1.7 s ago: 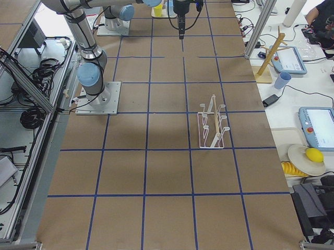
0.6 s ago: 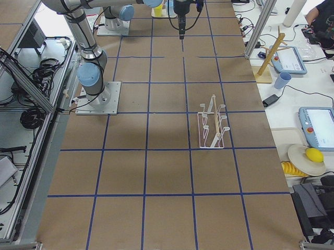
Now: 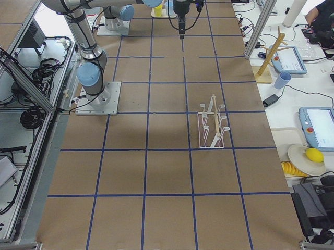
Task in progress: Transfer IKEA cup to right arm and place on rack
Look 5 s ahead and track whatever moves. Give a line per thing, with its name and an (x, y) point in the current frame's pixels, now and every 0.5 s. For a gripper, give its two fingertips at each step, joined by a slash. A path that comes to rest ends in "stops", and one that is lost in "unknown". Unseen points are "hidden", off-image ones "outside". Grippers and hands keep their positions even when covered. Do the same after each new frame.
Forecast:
robot's right gripper: (182, 28)/(182, 39) (181, 28)/(182, 39) (180, 20)/(180, 33) (178, 9)/(178, 24) outside/(175, 11) outside/(179, 2) outside/(181, 6) outside outside outside outside

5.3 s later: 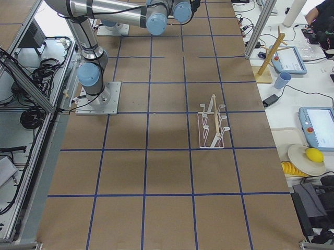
pale grey IKEA cup: hidden hidden hidden hidden hidden hidden hidden hidden hidden (187, 83) (198, 96)
robot's right gripper: outside outside outside outside outside outside (180, 8)/(177, 19) (181, 33)/(180, 42) (184, 55)/(185, 64) (191, 76)/(194, 85) (201, 87)/(205, 95)

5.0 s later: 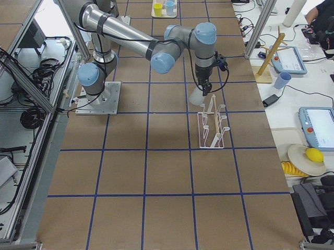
pale grey IKEA cup: (198, 96) (201, 98) (204, 101) (203, 103) (202, 107) (201, 110) stops
robot's right gripper: (201, 87)/(205, 95) (205, 88)/(210, 97) (206, 91)/(211, 100) (206, 94)/(210, 102) (206, 94)/(211, 103) (207, 90)/(213, 102) (202, 72)/(208, 85) (186, 47)/(189, 60) (178, 27)/(178, 38) (176, 22)/(178, 32) (176, 22)/(178, 32)

